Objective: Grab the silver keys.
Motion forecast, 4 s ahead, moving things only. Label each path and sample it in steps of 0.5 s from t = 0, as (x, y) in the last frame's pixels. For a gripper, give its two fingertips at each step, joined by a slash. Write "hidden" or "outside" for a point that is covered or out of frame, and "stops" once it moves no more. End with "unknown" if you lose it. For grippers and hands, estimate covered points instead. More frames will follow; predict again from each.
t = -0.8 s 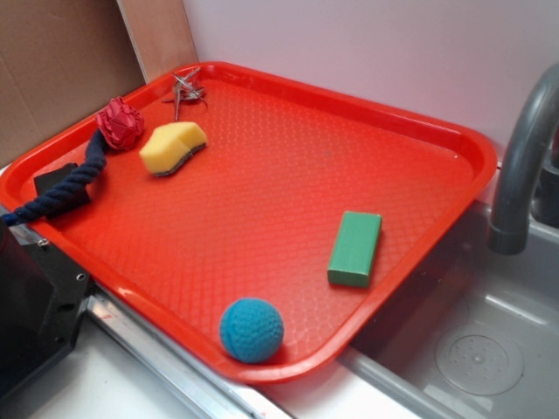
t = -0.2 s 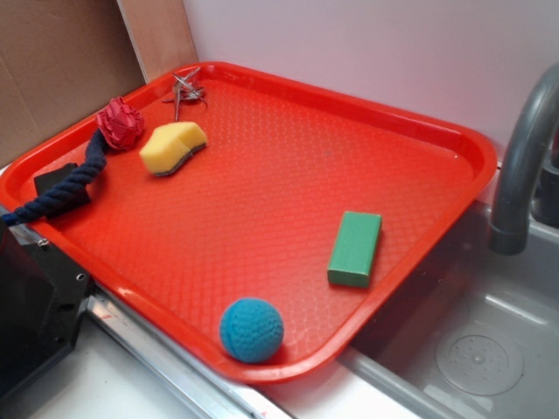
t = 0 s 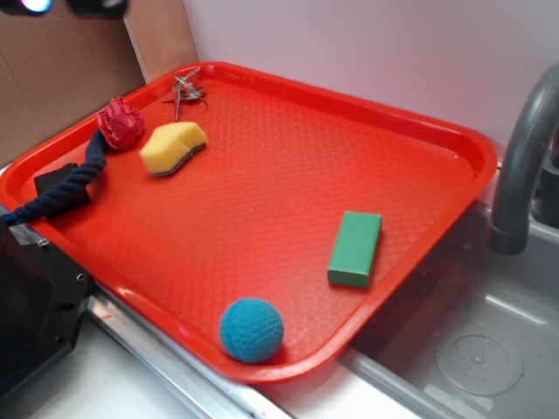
silver keys: (185, 92) (185, 92) (185, 92) (185, 92) (185, 92) (190, 91) (196, 91) (177, 78) (207, 55)
robot's right gripper: (54, 17)/(117, 18) (107, 56)/(175, 42) (108, 52)/(172, 42) (108, 50)/(172, 41) (143, 84)/(197, 74) (168, 94)/(218, 85) (185, 100)/(212, 96) (155, 57)/(170, 57) (167, 24)/(182, 26)

